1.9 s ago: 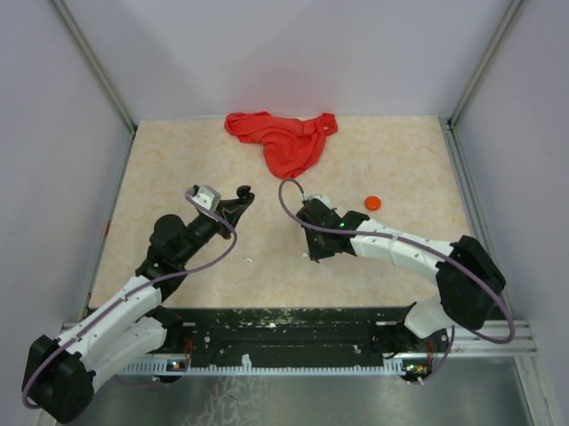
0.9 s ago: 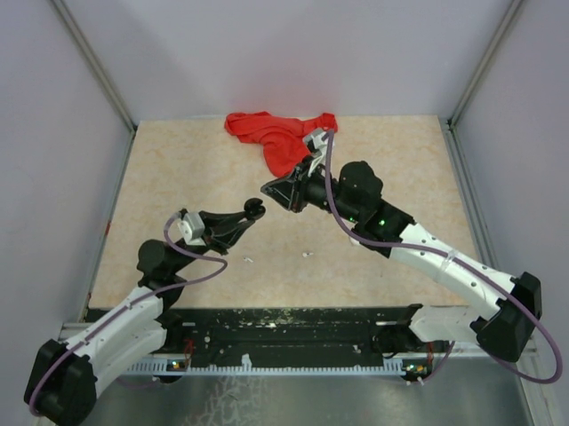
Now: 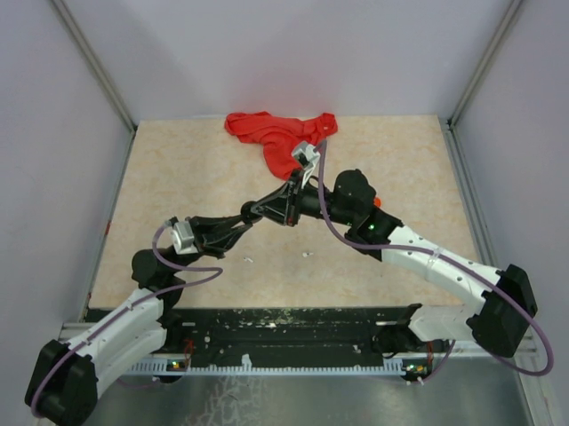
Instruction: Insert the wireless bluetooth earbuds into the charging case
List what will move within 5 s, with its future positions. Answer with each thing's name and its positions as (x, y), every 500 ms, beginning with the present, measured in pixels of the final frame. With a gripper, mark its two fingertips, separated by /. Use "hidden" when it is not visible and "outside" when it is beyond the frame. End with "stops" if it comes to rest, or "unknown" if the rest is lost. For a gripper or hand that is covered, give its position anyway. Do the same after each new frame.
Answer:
robot's right gripper: (252, 206)/(254, 204) (252, 209)/(253, 207) (253, 211)/(255, 208) (256, 211)/(257, 209) (257, 213)/(263, 207) (271, 196)/(285, 187) (312, 188)/(330, 184) (324, 206)/(333, 204) (327, 205)/(330, 205) (332, 216)/(334, 216) (330, 218)/(341, 215)

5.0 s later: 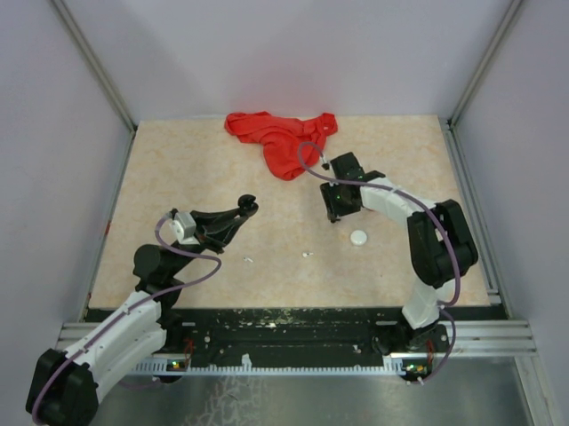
black charging case: (248, 205) (249, 205) (249, 206) (249, 206) (250, 206) (250, 206) (252, 204) (253, 195) (255, 183) stops
black earbud: hidden hidden hidden hidden (327, 224) (328, 225) (324, 212) hidden hidden hidden hidden
robot's left gripper: (243, 210)/(245, 214) (243, 211)/(246, 215) (244, 211)/(246, 215) (244, 211)/(246, 215) (244, 211)/(247, 215) (244, 211)/(247, 215) (246, 210)/(249, 214) (248, 200)/(251, 205) (250, 187)/(253, 192) stops
robot's right gripper: (329, 218)/(341, 215) (324, 224)/(340, 217) (318, 232)/(331, 227) (321, 219)/(330, 215) (322, 222)/(329, 219) (324, 224)/(328, 222) (321, 213)/(324, 212) (304, 180)/(307, 178) (280, 170)/(284, 168) (263, 176)/(267, 174) (252, 179)/(256, 177)

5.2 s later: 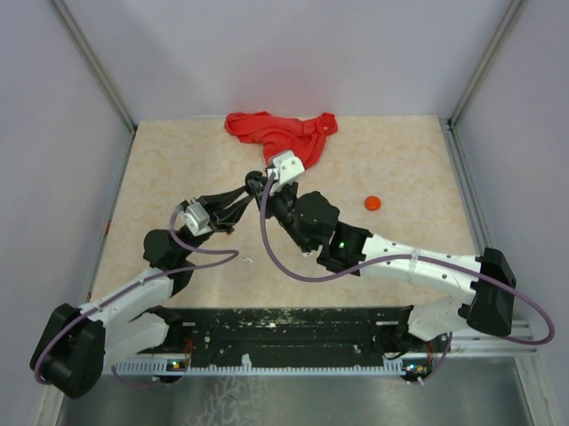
black charging case: (254, 181) (253, 181) (252, 180) (252, 181) (251, 180) (251, 181) hidden (266, 193) (273, 201) (275, 203) (276, 205)
robot's left gripper: (250, 187)/(254, 192) (249, 187)/(253, 191) (249, 187)/(252, 191) (250, 188)/(253, 192) (248, 187)/(251, 191) (248, 188)/(252, 192) (250, 189)/(253, 193) (258, 197)/(261, 201) (268, 206)/(270, 211) (270, 210)/(272, 215) (271, 210)/(273, 215)
robot's right gripper: (250, 180)/(254, 177) (250, 179)/(254, 177) (251, 180)/(255, 177) (249, 181)/(253, 179) (247, 181)/(251, 178) (248, 185)/(255, 181) (239, 186)/(262, 172) (276, 176)/(299, 154) (281, 208)/(297, 180) (279, 212)/(292, 183) (275, 212)/(289, 183)

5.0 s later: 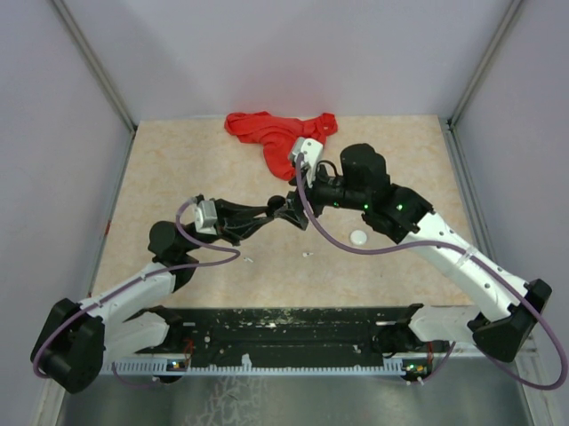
black charging case: (276, 205) (276, 206) (278, 210) (280, 216) (282, 213) (285, 214) (288, 217) (290, 219) (289, 220) (291, 219) (303, 209)
robot's left gripper: (271, 210)/(273, 216) (272, 211)/(273, 217) (273, 212)/(274, 218) (276, 220)/(277, 225) (277, 214)/(278, 220) (277, 213)/(279, 218) (281, 216)/(281, 221) (284, 219)/(284, 224) (284, 219)/(285, 224) (284, 219)/(284, 224) (271, 196)/(280, 215)
robot's right gripper: (275, 212)/(289, 183) (273, 206)/(289, 179) (277, 216)/(290, 184) (279, 237)/(283, 205) (282, 237)/(284, 206) (292, 234)/(297, 201) (294, 238)/(297, 210) (289, 229)/(290, 215) (288, 228)/(288, 217) (288, 224)/(289, 218) (303, 214)/(305, 209)

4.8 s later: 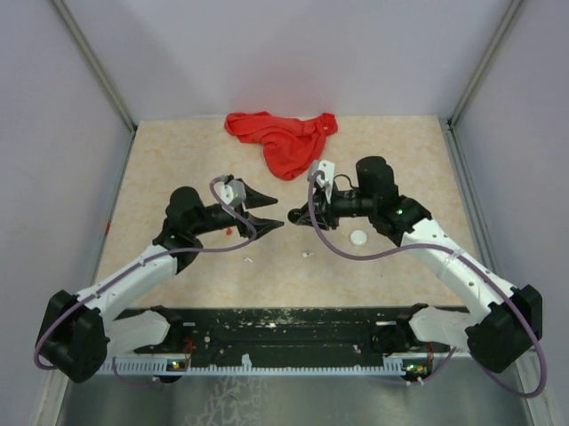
black charging case: (296, 216) (313, 203) (320, 212) (325, 211) (326, 210) (326, 210) (326, 210) (326, 210) hidden hidden hidden
robot's left gripper: (278, 202)/(284, 222) (249, 188)/(269, 210) (241, 190)/(264, 205) (242, 186)/(263, 203) (235, 206)/(256, 220) (249, 226)/(265, 235) (253, 229)/(269, 237) (257, 229)/(272, 235) (254, 230)/(268, 233) (254, 224)/(260, 226) (263, 235)/(266, 236)
robot's right gripper: (296, 219)/(298, 213) (315, 200)/(318, 198) (317, 214)/(321, 215) (322, 209)/(334, 211) (341, 217)/(359, 218) (348, 233)/(369, 233) (347, 242)/(366, 241) (348, 239)/(364, 238) (309, 229)/(323, 221) (286, 244)/(293, 229) (273, 246)/(274, 228)

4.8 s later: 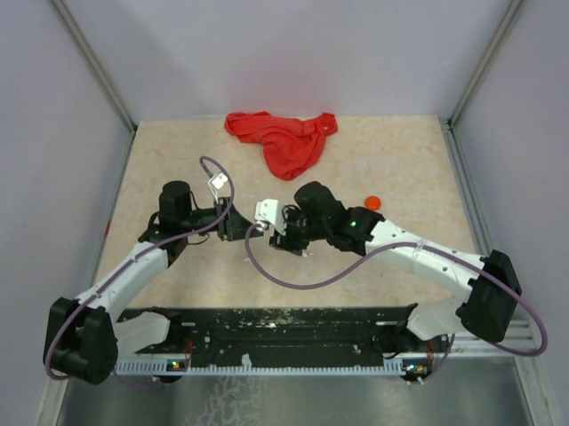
white charging case: hidden hidden hidden hidden (255, 210) (253, 198) (257, 199) (256, 203) (265, 212) (275, 225) (274, 231)
robot's left gripper: (259, 231)/(263, 233) (265, 237)/(268, 238) (269, 238)/(270, 238) (266, 230)/(267, 231) (250, 207)/(252, 209) (252, 198)/(253, 200) (255, 198)/(255, 201) (255, 199)/(255, 204) (253, 205)/(260, 219) (264, 210)/(268, 226) (270, 226)/(271, 241)
robot's right gripper: (276, 246)/(278, 228) (268, 247)/(268, 229) (269, 250)/(267, 229) (277, 246)/(281, 213) (274, 214)/(285, 193) (264, 206)/(269, 193) (262, 205)/(263, 198) (262, 204)/(262, 202) (270, 213)/(271, 209) (283, 228)/(283, 224) (278, 230)/(278, 226)

